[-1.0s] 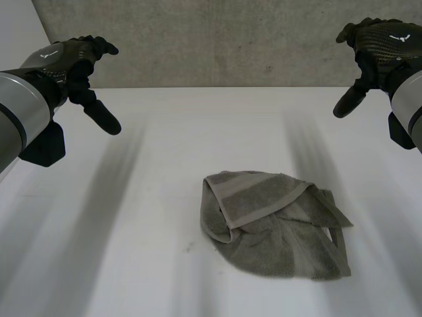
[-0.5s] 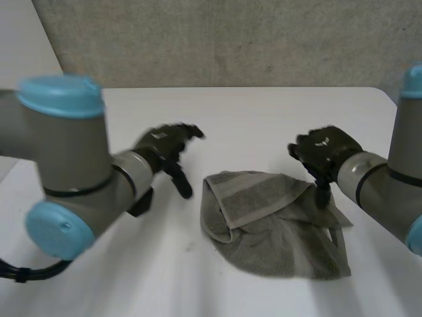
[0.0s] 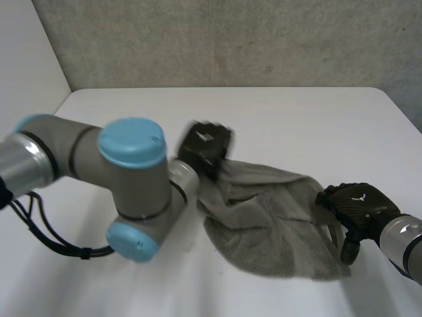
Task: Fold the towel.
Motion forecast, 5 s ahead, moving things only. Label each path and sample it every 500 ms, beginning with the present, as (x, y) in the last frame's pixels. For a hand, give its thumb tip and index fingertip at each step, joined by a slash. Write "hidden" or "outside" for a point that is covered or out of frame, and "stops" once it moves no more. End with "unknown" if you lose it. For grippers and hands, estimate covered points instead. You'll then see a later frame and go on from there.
gray towel: (271, 219) (215, 204) (230, 191) (245, 179) (244, 173) (220, 178) (197, 183) (181, 182) (175, 174) (176, 173) (181, 170)
left hand: (216, 177)/(226, 157) (116, 182)/(111, 143) (125, 168)/(124, 138) (134, 154)/(137, 133) (128, 157)/(133, 137) (102, 184)/(103, 153) (75, 212)/(73, 169) (73, 231)/(81, 179) (103, 250)/(121, 208) (113, 242)/(123, 219) (119, 223)/(125, 208)
right hand: (347, 261)/(318, 201) (289, 239)/(258, 180) (294, 194)/(268, 152) (298, 150)/(279, 124) (300, 139)/(285, 124) (300, 179)/(284, 164) (300, 220)/(284, 205) (303, 199)/(293, 190) (305, 164)/(296, 155) (298, 153)/(289, 145) (304, 141)/(294, 132)

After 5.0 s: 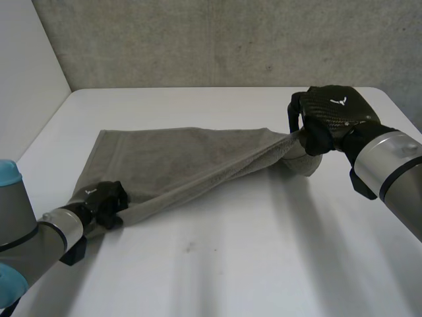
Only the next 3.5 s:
gray towel: (181, 170) (195, 168) (196, 183) (198, 194) (202, 197) stops
left hand: (119, 223)/(125, 208) (84, 197)/(90, 188) (86, 165)/(94, 158) (94, 152)/(102, 146) (105, 165)/(111, 159) (105, 168)/(112, 162) (106, 172)/(112, 166) (107, 174)/(113, 168)
right hand: (304, 141)/(294, 132) (336, 178)/(328, 171) (307, 226)/(290, 190) (293, 267)/(270, 217) (301, 288)/(276, 242) (307, 291)/(284, 245) (314, 293)/(293, 249) (318, 295)/(297, 251)

